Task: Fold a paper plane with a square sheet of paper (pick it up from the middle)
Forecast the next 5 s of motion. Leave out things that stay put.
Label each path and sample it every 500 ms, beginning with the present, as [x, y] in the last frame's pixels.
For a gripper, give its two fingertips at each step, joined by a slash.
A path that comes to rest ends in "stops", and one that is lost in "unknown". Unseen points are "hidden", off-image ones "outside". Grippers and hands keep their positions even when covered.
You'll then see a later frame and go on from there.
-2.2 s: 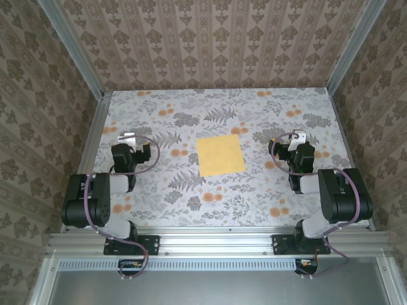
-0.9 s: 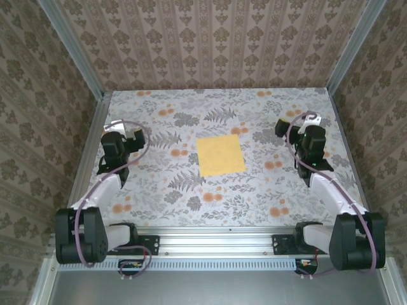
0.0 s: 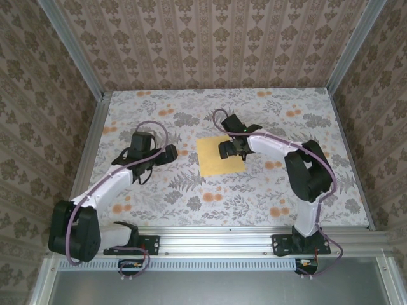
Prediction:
yellow paper sheet: [220, 154] [222, 156] [233, 170] stops
robot's right gripper: [226, 153]/[245, 149] [231, 161]/[249, 157] [239, 173]/[260, 168] [225, 167]/[246, 166] [224, 168]/[244, 167] [225, 169]/[241, 168] [225, 168]/[241, 168] [226, 173]/[247, 172] [226, 179]/[244, 178] [226, 178]/[244, 176] [225, 169]/[244, 168]

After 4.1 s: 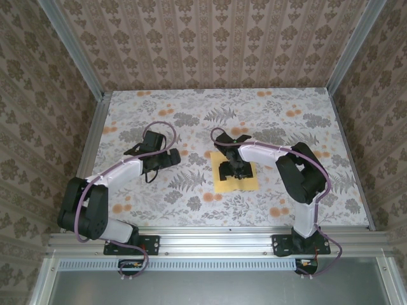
yellow paper sheet: [234, 171] [234, 171] [234, 170] [233, 170] [215, 160] [219, 167] stops
robot's left gripper: [154, 164]/[175, 158] [154, 164]/[175, 158] [154, 164]/[175, 158] [155, 164]/[175, 158] [160, 167]/[179, 158] [184, 166]/[195, 161] [208, 164]/[214, 161] [207, 163]/[212, 161] [202, 160]/[207, 158] [204, 162]/[209, 160] [206, 162]/[211, 160]
robot's right gripper: [226, 179]/[243, 178] [225, 174]/[243, 173] [225, 170]/[243, 169] [227, 169]/[239, 168] [214, 158]/[219, 159] [221, 164]/[225, 166] [224, 166]/[228, 168] stops

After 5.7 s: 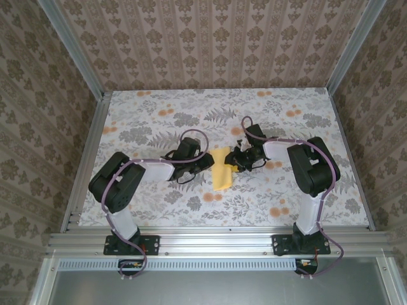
robot's right gripper: [226, 166]/[229, 169] [226, 167]/[229, 169] [226, 167]/[230, 170] [225, 164]/[232, 168] [230, 158]/[234, 160] [225, 165]/[229, 167] [229, 165]/[232, 166] [229, 176]/[232, 177] [229, 183]/[232, 184] [231, 187]/[234, 188] [225, 163]/[228, 164]

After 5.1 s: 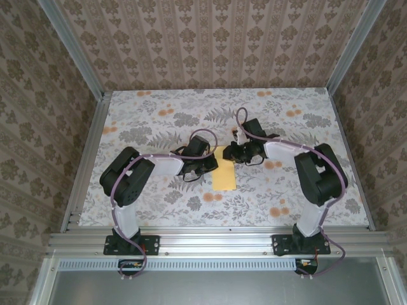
yellow paper sheet: [223, 168] [223, 168] [223, 169] [223, 169] [223, 169] [223, 170] [221, 172] [218, 171] [214, 169] stops
robot's left gripper: [215, 166]/[215, 166] [215, 167]/[215, 166] [215, 167]/[215, 167] [215, 167]/[215, 167] [214, 167]/[215, 167] [214, 167]/[214, 167] [210, 169]/[212, 168] [206, 160]/[209, 159] [206, 156]/[209, 154] [215, 150]/[217, 149] [216, 152]/[217, 151]
robot's right gripper: [223, 158]/[226, 159] [226, 157]/[229, 159] [225, 150]/[227, 151] [228, 142]/[231, 144] [221, 157]/[224, 158] [231, 145]/[234, 147] [225, 159]/[228, 160] [222, 161]/[225, 162] [215, 159]/[218, 159] [220, 162]/[222, 163] [218, 167]/[221, 167]

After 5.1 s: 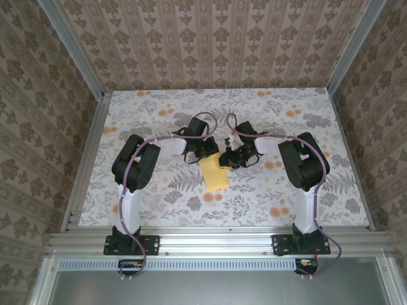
robot's left gripper: [216, 152]/[217, 151] [214, 152]/[215, 152] [214, 152]/[215, 152] [214, 152]/[215, 152] [214, 152]/[215, 152] [214, 152]/[215, 152] [213, 152]/[216, 151] [193, 151]/[204, 146] [173, 176]/[187, 169] [184, 178]/[194, 172] [199, 186]/[208, 180]
robot's right gripper: [218, 167]/[221, 167] [219, 167]/[221, 168] [219, 170]/[222, 171] [227, 186]/[230, 187] [216, 165]/[218, 165] [223, 180]/[225, 181] [228, 178]/[233, 179] [219, 164]/[228, 163] [209, 162]/[217, 160] [210, 161]/[218, 160] [211, 159]/[219, 160]

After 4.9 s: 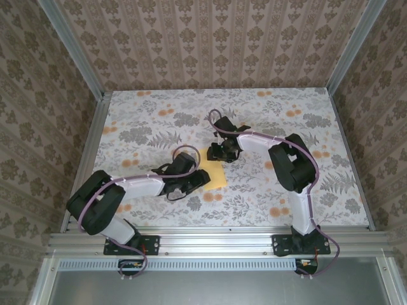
robot's left gripper: [198, 185]/[207, 180] [199, 186]/[210, 179] [202, 185]/[211, 179] [205, 182]/[213, 176] [212, 181]/[221, 174] [205, 178]/[213, 171] [207, 174]/[214, 170] [209, 175]/[213, 173] [203, 180]/[204, 179] stops
robot's right gripper: [211, 159]/[219, 160] [211, 159]/[219, 160] [212, 158]/[219, 160] [212, 158]/[219, 160] [212, 158]/[219, 160] [212, 159]/[219, 161] [212, 159]/[219, 161] [212, 159]/[219, 161] [211, 155]/[219, 157] [214, 167]/[217, 168] [214, 173]/[217, 173]

